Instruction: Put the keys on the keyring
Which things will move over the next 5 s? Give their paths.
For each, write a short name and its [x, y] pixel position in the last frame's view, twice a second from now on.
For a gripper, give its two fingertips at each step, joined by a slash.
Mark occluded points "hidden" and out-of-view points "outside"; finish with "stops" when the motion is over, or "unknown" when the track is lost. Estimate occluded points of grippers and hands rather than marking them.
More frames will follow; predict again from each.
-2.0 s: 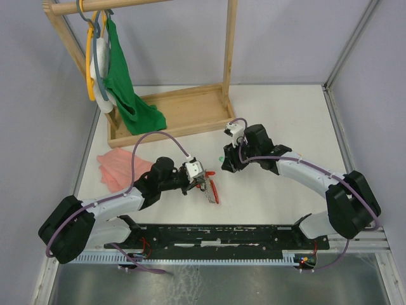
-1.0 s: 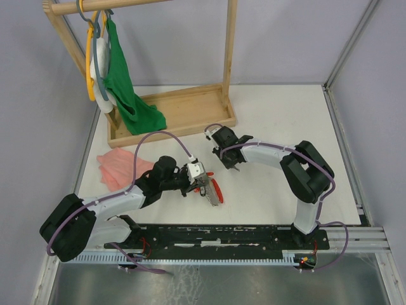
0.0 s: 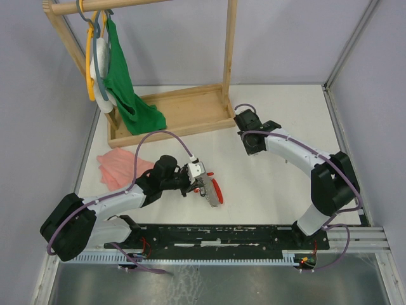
key with green tag: hidden hidden hidden hidden hidden hidden hidden [223, 169] [223, 176] [220, 180] [215, 186]
robot's right gripper: [255, 149]/[255, 149] [251, 166]/[251, 166] [235, 174]/[238, 174] [234, 174]/[239, 171] [236, 176]/[239, 174] [240, 173]/[240, 173] [236, 166]/[236, 166] [227, 161]/[227, 161] [222, 173]/[222, 173] [220, 179]/[220, 179] [214, 185]/[214, 185]

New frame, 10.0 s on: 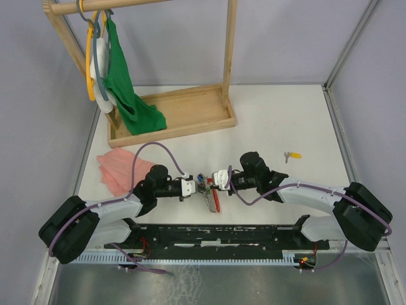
robot's left gripper: [206, 189]/[206, 189] [205, 188]/[205, 188] [205, 188]/[205, 188] [205, 189]/[205, 189] [206, 189]/[206, 189] [206, 186]/[206, 186] [206, 183]/[206, 185] [209, 183]/[209, 187] [213, 183]/[213, 186] stops

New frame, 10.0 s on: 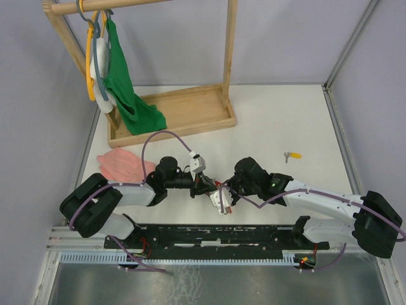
robot's left gripper: [217, 189]/[217, 189] [215, 187]/[215, 187] [216, 187]/[216, 187] [215, 187]/[215, 187] [211, 187]/[211, 187] [210, 187]/[210, 187] [210, 187]/[210, 187] [211, 187]/[211, 187] [210, 183]/[210, 184] stops
robot's right gripper: [220, 186]/[220, 186] [220, 184]/[220, 184] [218, 187]/[218, 187] [221, 191]/[220, 185] [222, 192]/[225, 178] [218, 191]/[221, 184] [213, 189]/[214, 184] [212, 188]/[212, 186] [214, 188]/[214, 188] stops

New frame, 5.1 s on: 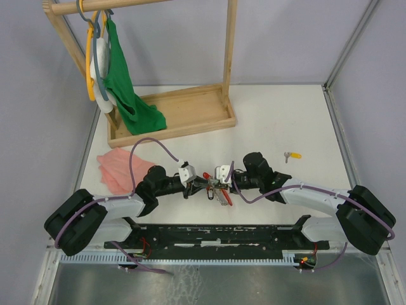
robot's left gripper: [208, 182]/[209, 184] [210, 186]/[210, 189] [214, 186]/[214, 187] [214, 187]/[214, 187] [210, 190]/[210, 190] [211, 190]/[211, 190] [211, 190]/[211, 190] [211, 190]/[211, 190] [211, 187]/[212, 189] stops

